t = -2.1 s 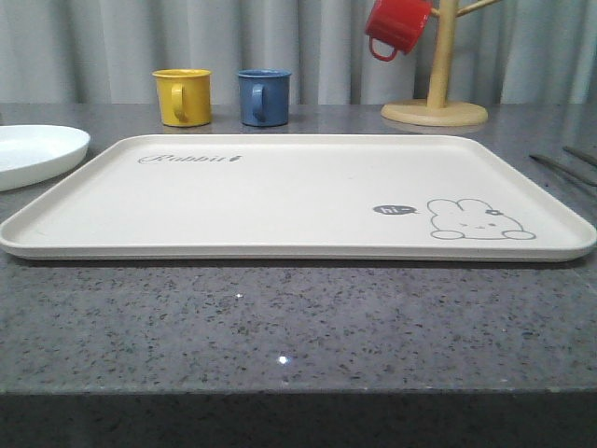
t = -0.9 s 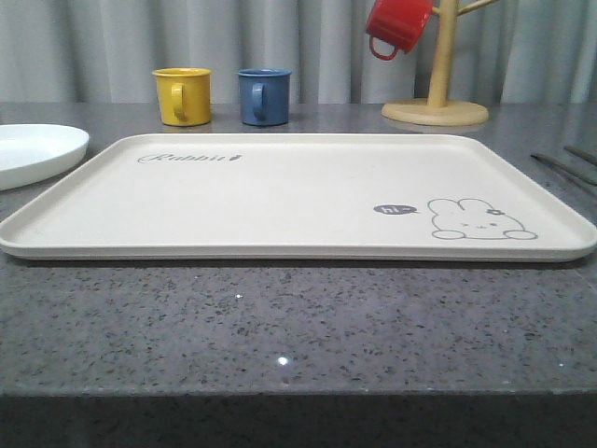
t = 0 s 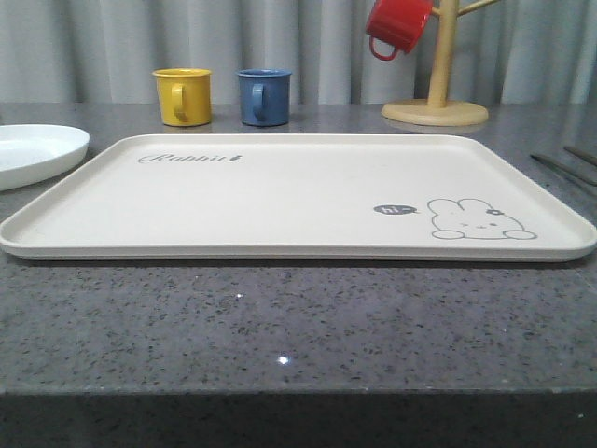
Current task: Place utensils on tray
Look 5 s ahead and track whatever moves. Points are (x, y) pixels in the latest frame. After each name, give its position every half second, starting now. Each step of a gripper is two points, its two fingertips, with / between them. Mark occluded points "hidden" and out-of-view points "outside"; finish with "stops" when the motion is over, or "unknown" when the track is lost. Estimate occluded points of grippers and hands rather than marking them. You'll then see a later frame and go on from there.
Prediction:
white plate: (37, 155) (37, 155) (37, 155) (37, 155) (37, 155) (37, 155) (37, 155) (40, 154) (80, 127) (133, 115) (184, 185)
robot's left gripper: outside outside outside outside outside outside outside outside outside (62, 65)/(63, 65) (110, 136)/(115, 135)

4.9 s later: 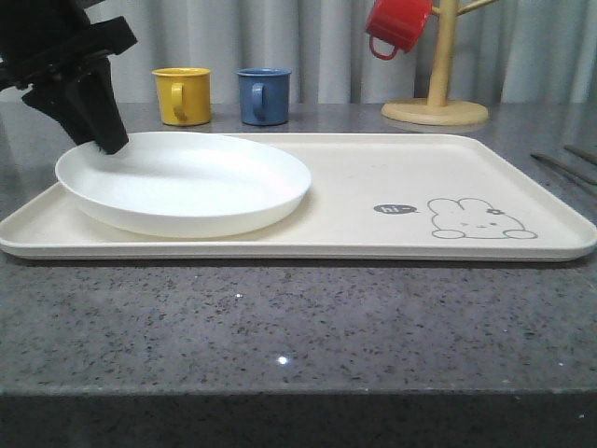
metal fork: (571, 173) (571, 173) (571, 173) (571, 173) (571, 173) (571, 173) (571, 173) (569, 172) (566, 171) (522, 114) (417, 164)
robot's left gripper: (112, 136)/(113, 136) (79, 106)/(110, 103) outside outside outside outside stops
robot's right gripper: outside outside outside outside outside outside outside (576, 173)/outside (595, 183)/outside (529, 101)/(538, 101) (402, 150)/(411, 151)

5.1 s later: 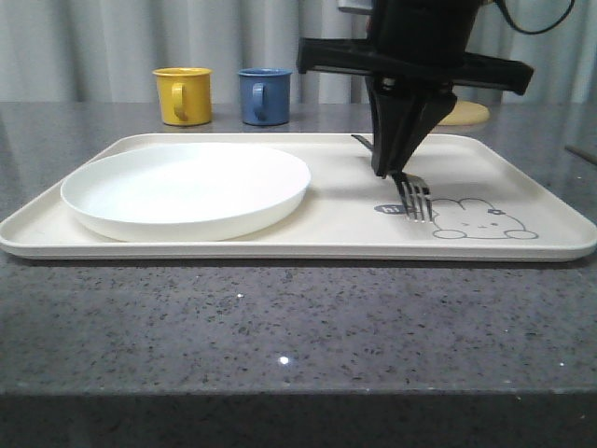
metal fork: (397, 175) (382, 195) stops
pair of metal chopsticks: (583, 155) (583, 155) (583, 155) (583, 155) (583, 155) (583, 155) (575, 142) (487, 142) (447, 176) (440, 197) (440, 197)
robot's right gripper: (394, 159)/(403, 160) (368, 177)/(395, 181) (484, 65)/(516, 60) outside outside outside outside (501, 143)/(519, 147) (463, 186)/(483, 192) (458, 162)/(492, 171) outside

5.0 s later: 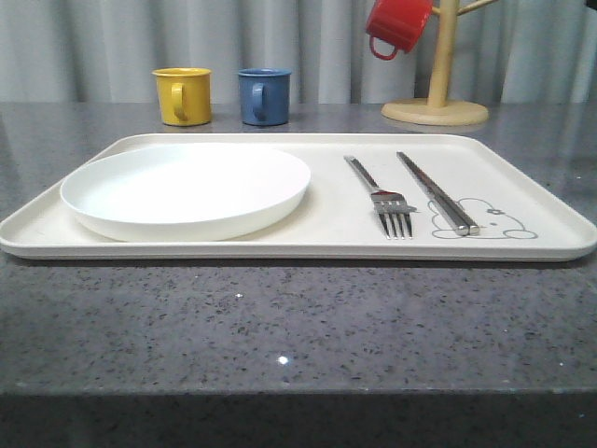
metal spoon: hidden hidden hidden hidden hidden (550, 100) (506, 167) (495, 180) (494, 196) stops
robot's right gripper: outside outside outside outside outside (530, 65)/(537, 66) (499, 165)/(508, 167) (491, 162)/(500, 164) (484, 160)/(517, 166) outside outside

